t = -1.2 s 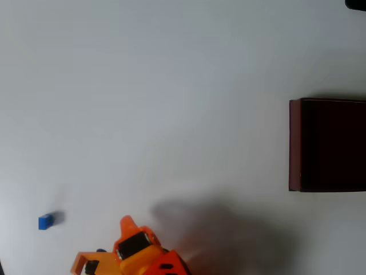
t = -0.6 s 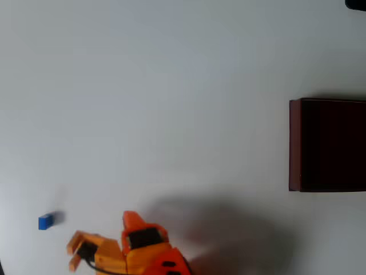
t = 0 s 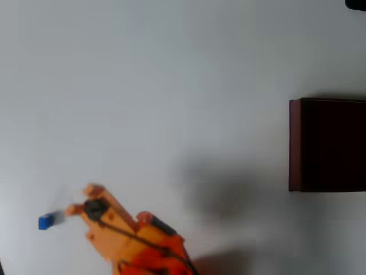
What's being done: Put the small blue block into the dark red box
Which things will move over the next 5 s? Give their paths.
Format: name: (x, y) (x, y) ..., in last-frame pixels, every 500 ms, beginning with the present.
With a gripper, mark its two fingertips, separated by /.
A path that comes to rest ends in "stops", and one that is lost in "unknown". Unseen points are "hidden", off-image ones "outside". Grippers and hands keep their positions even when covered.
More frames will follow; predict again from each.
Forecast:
gripper: (138, 223)/(138, 222) (92, 243)/(105, 238) (57, 237)/(75, 238) (32, 233)/(50, 237) (36, 224)/(54, 227) (39, 220)/(58, 223) (51, 222)/(55, 223) (115, 191)/(119, 189) (274, 166)/(278, 164) (321, 164)/(326, 162) (322, 168)/(337, 161)

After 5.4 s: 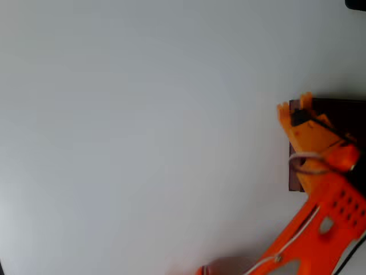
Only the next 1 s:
gripper: (308, 166)/(309, 165) (201, 193)/(201, 193) (132, 220)/(132, 220)

